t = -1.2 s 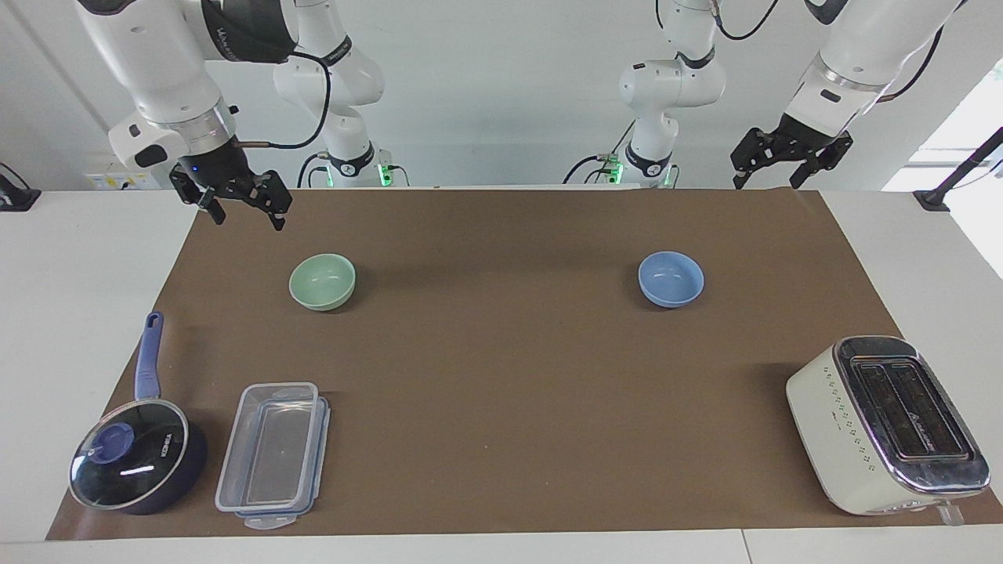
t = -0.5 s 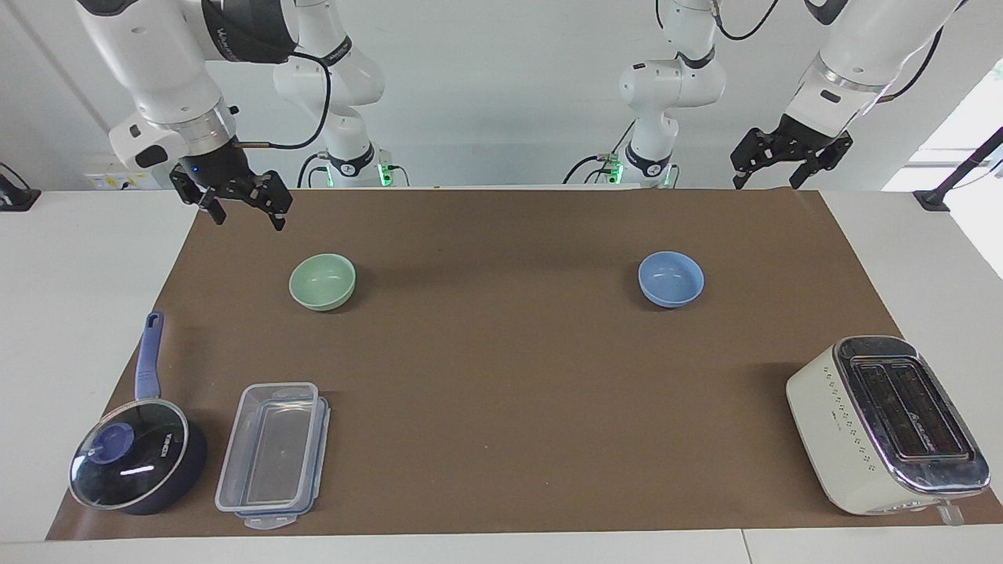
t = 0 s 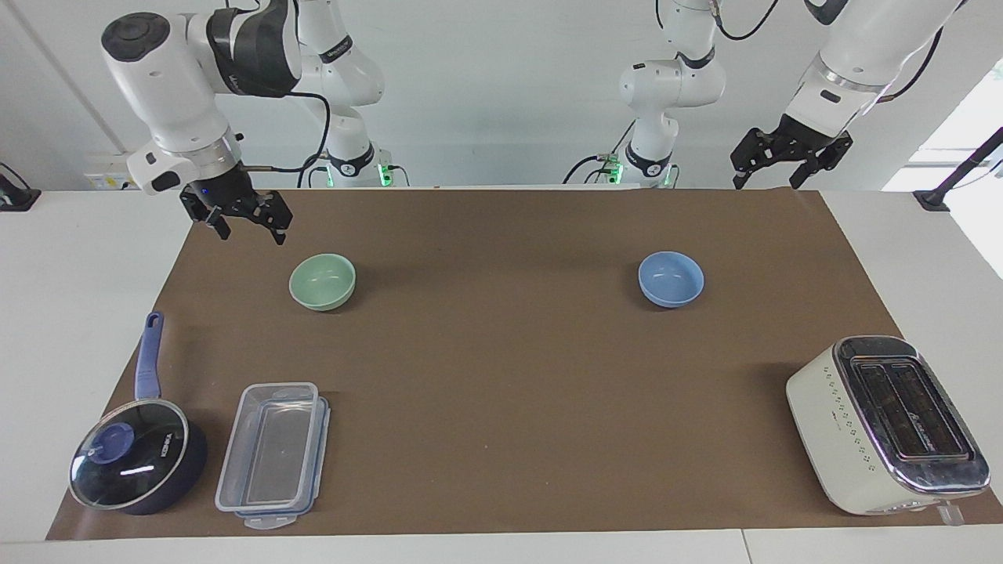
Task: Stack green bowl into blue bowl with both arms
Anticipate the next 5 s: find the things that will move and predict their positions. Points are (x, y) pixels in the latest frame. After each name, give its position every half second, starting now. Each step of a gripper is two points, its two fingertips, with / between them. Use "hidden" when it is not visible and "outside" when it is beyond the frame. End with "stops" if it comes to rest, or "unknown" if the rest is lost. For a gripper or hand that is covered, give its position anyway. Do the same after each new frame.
green bowl: (321, 282) (321, 282) (321, 282) (321, 282) (321, 282) (323, 279) (318, 274) (307, 261) (306, 250) (332, 249) (419, 260)
blue bowl: (671, 279) (671, 279) (671, 279) (671, 279) (671, 279) (640, 272) (581, 264) (526, 268) (514, 276) stops
robot's left gripper: (742, 185)/(794, 184) (739, 196)/(790, 195) (691, 269)/(733, 269) (677, 272)/(716, 276) (676, 275)/(709, 279) (689, 277)/(690, 277) (567, 263)/(569, 263) (542, 273)/(544, 273) (532, 275)/(552, 276) (644, 239)/(689, 239) (726, 218)/(775, 218)
robot's right gripper: (228, 236)/(280, 241) (251, 247)/(297, 252) (262, 265)/(306, 267) (272, 277)/(313, 278) (285, 282)/(308, 282) (296, 280)/(298, 281) (276, 268)/(278, 268) (265, 249)/(267, 249) (275, 249)/(278, 249) (296, 248)/(299, 248) (406, 264)/(408, 264)

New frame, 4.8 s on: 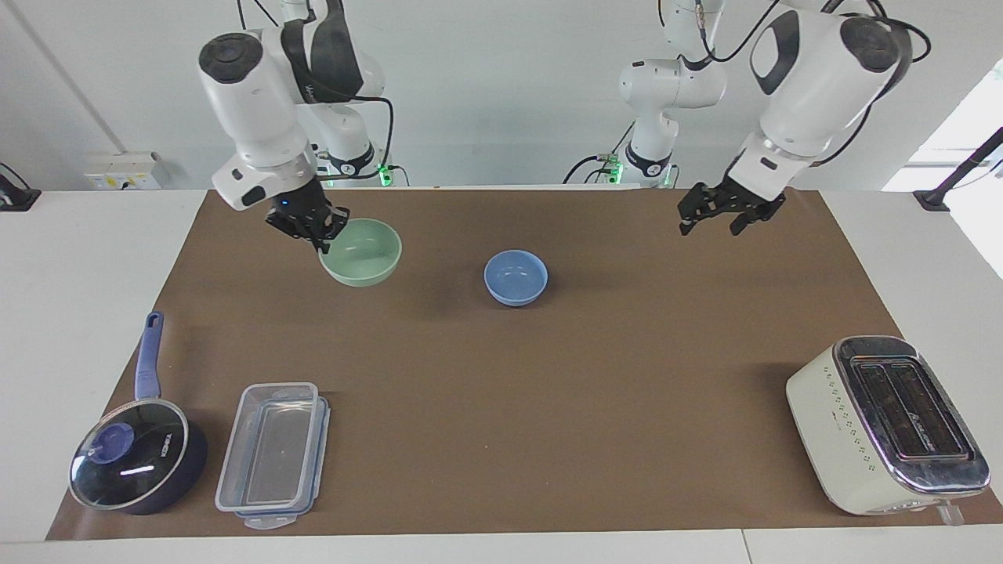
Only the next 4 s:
green bowl: (360, 252) (489, 269) (512, 263) (512, 265) (514, 270) stops
robot's left gripper: (715, 227)/(762, 228) (735, 197)/(785, 197) stops
robot's right gripper: (358, 255)/(360, 255) (457, 266)/(459, 266) (479, 261)/(481, 261) (483, 262)/(485, 262) (482, 269)/(484, 269) (477, 270)/(490, 270) (438, 257)/(481, 257) (321, 248)/(369, 249) (248, 233)/(303, 240)

